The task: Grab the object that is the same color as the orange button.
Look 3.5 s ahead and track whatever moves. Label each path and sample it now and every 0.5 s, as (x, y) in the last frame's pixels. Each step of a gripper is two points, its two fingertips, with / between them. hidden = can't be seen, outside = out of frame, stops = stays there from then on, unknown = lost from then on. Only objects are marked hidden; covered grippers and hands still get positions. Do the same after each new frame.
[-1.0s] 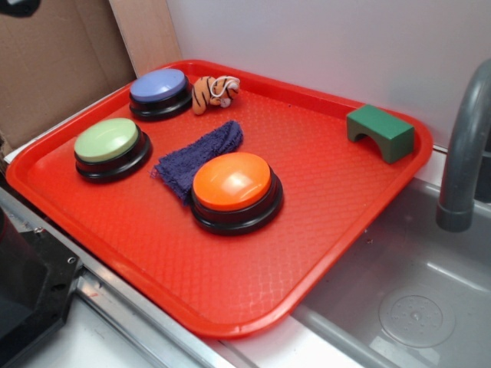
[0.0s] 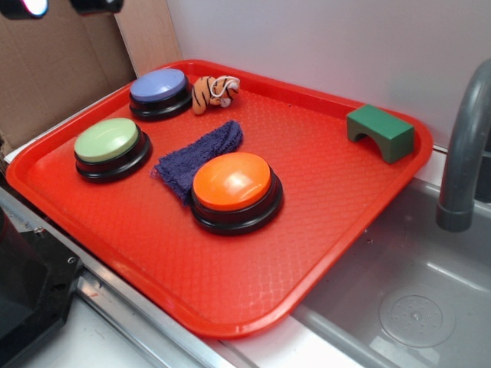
orange plush tiger: (215, 94) (215, 94) (215, 94) (215, 95) (215, 100) (204, 103) (176, 67) (153, 38)
robot's right gripper: (46, 20)/(106, 14) (117, 30)/(172, 15) (170, 57)/(217, 52) (206, 77)/(246, 82) (212, 97)/(250, 107) (209, 111)/(236, 117) (193, 84)/(217, 83) (145, 44)/(176, 35)

